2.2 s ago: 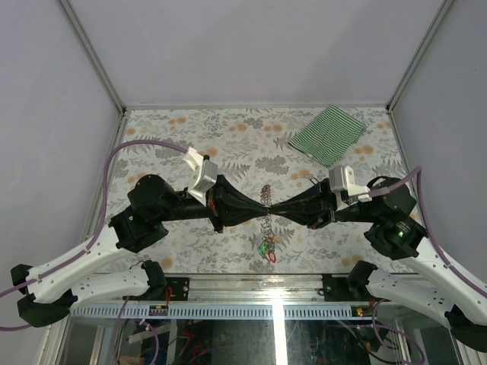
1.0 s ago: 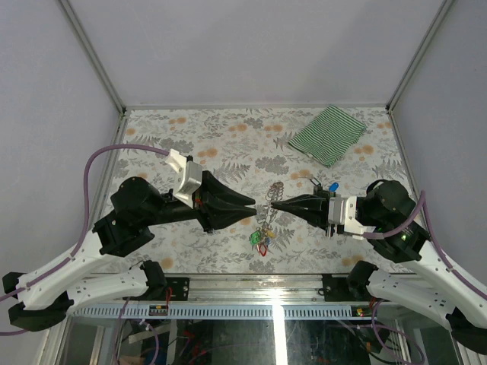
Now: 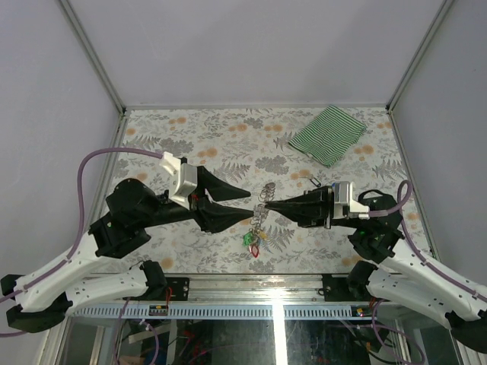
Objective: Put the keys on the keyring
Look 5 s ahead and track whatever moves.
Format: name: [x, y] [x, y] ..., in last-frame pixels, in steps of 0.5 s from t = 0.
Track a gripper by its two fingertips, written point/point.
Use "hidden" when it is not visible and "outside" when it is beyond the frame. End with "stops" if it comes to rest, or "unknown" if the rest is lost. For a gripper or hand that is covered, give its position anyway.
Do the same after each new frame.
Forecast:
large metal keyring with coloured key tags: [261, 213] [269, 208] [268, 206] [263, 207] [264, 208] [262, 208] [257, 216] [254, 222] stops
robot's left gripper: [253, 196]/[255, 212] [251, 189]/[254, 209] [261, 190]/[262, 205] [266, 193]/[266, 202] [268, 196]/[269, 199] [266, 200]/[266, 200] [264, 207]/[264, 208] [260, 215]/[260, 215] [259, 217]/[259, 217] stops
robot's right gripper: [267, 204]/[267, 204] [272, 199]/[272, 199] [273, 196]/[273, 196] [271, 196]/[271, 196] [270, 196]/[270, 196] [272, 200]/[272, 193] [269, 210]/[270, 198] [264, 218]/[265, 207] [261, 221]/[261, 213] [260, 220]/[260, 214] [258, 218]/[258, 218]

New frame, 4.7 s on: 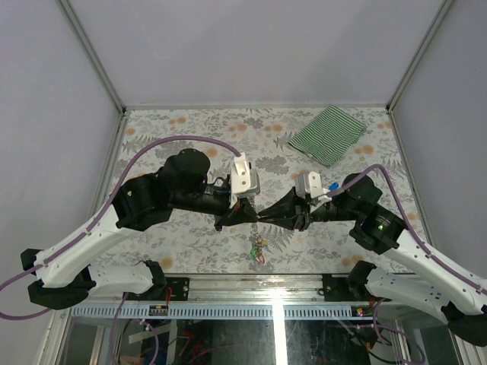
large metal keyring with coloured key tags: [254, 224] [254, 220] [253, 216] [254, 214] [256, 212] [259, 210] [258, 213] [258, 217] [259, 220] stops
robot's left gripper: [259, 219]/[259, 220] [257, 215]/[257, 218] [246, 203]/[247, 210] [249, 199]/[251, 204] [257, 201]/[258, 205] [261, 201]/[262, 206] [264, 204]/[264, 204] [265, 207]/[265, 207] [266, 213]/[266, 213] stops
robot's right gripper: [259, 219]/[259, 214] [258, 216]/[258, 216] [257, 210]/[257, 210] [264, 203]/[264, 203] [266, 203]/[266, 203] [265, 203]/[265, 203] [264, 203]/[264, 203] [264, 206]/[265, 199] [270, 213]/[270, 207] [265, 219]/[265, 213] [265, 218]/[265, 214]

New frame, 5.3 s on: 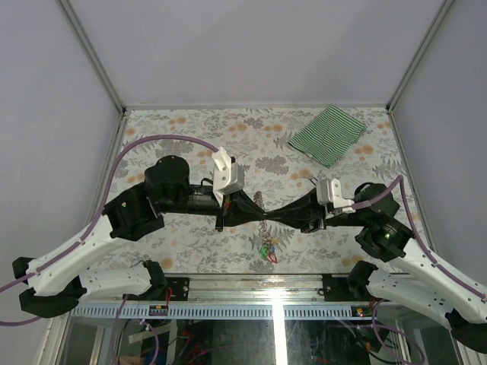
large metal keyring with coloured key tags: [263, 222] [259, 219] [261, 213] [263, 212] [263, 213] [263, 214] [262, 220] [262, 222] [259, 223] [257, 222] [256, 221]
robot's left gripper: [266, 215]/[266, 216] [251, 199]/[253, 213] [256, 196]/[259, 212] [262, 198]/[263, 211] [267, 203]/[268, 209] [269, 206]/[269, 206] [266, 211]/[266, 211] [265, 216]/[265, 216] [264, 218]/[264, 218] [261, 210]/[261, 218] [250, 199]/[252, 214]
robot's right gripper: [265, 215]/[265, 215] [263, 211]/[263, 211] [267, 203]/[267, 203] [268, 203]/[268, 203] [268, 204]/[268, 204] [268, 206]/[268, 205] [275, 211]/[275, 204] [267, 218]/[268, 208] [264, 217]/[264, 213] [262, 216]/[262, 216] [262, 213]/[262, 213]

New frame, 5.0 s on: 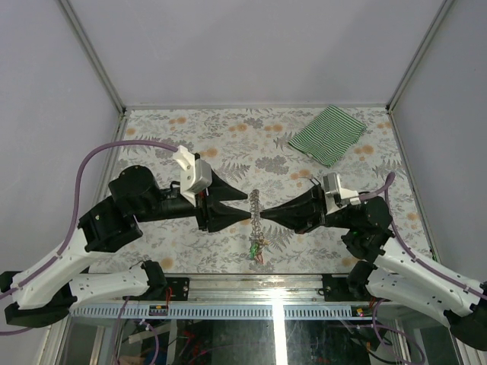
robot's left gripper: [250, 199]/[252, 214] [253, 199]/[256, 210] [258, 199]/[259, 208] [263, 204]/[263, 208] [264, 205]/[264, 206] [262, 210]/[262, 210] [263, 214]/[263, 214] [262, 217]/[262, 217] stops
robot's right gripper: [262, 213]/[262, 213] [265, 204]/[265, 204] [265, 204]/[265, 204] [265, 204]/[265, 204] [264, 204]/[264, 204] [270, 210]/[270, 201] [264, 218]/[264, 209] [263, 219]/[263, 212] [262, 218]/[262, 218] stops

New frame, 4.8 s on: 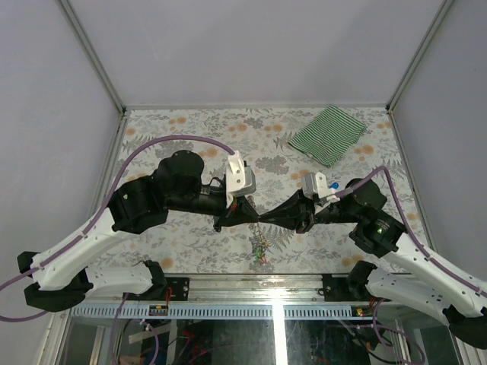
large metal keyring with coloured key tags: [256, 225] [255, 222] [257, 218] [263, 215] [261, 212] [263, 211] [264, 210] [264, 212] [263, 216] [263, 220] [255, 224]
robot's left gripper: [260, 219]/[260, 219] [250, 208]/[251, 214] [252, 203]/[254, 214] [255, 205]/[256, 211] [256, 200]/[257, 209] [264, 199]/[265, 207] [267, 199]/[268, 205] [269, 202]/[269, 203] [264, 206]/[264, 206] [261, 213]/[261, 213] [257, 217]/[257, 218]
robot's right gripper: [260, 218]/[260, 218] [257, 219]/[257, 219] [262, 209]/[262, 209] [272, 206]/[272, 206] [269, 202]/[269, 202] [270, 200]/[270, 200] [271, 200]/[271, 200] [271, 201]/[271, 201] [278, 206]/[279, 198] [272, 214]/[273, 205] [263, 217]/[263, 209]

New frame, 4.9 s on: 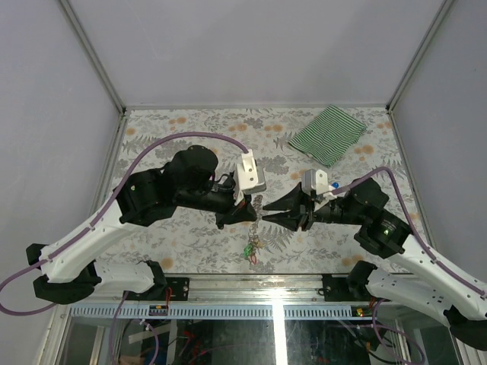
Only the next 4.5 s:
large metal keyring with coloured key tags: [255, 224] [255, 223] [258, 224] [266, 225] [266, 221] [266, 217] [266, 213] [267, 213] [267, 213] [263, 219]
robot's left gripper: [257, 217]/[257, 218] [258, 216]/[258, 217] [257, 214]/[258, 217] [248, 208]/[249, 216] [251, 211]/[252, 217] [252, 211]/[252, 216] [259, 205]/[260, 211] [265, 203]/[265, 208] [268, 205]/[268, 205] [265, 209]/[265, 209]
robot's right gripper: [263, 217]/[263, 208] [260, 217]/[260, 212] [259, 217]/[259, 217] [265, 220]/[265, 220] [266, 219]/[266, 219] [266, 208]/[266, 208] [268, 205]/[268, 205] [268, 205]/[268, 205] [267, 205]/[267, 205] [270, 212]/[271, 201]

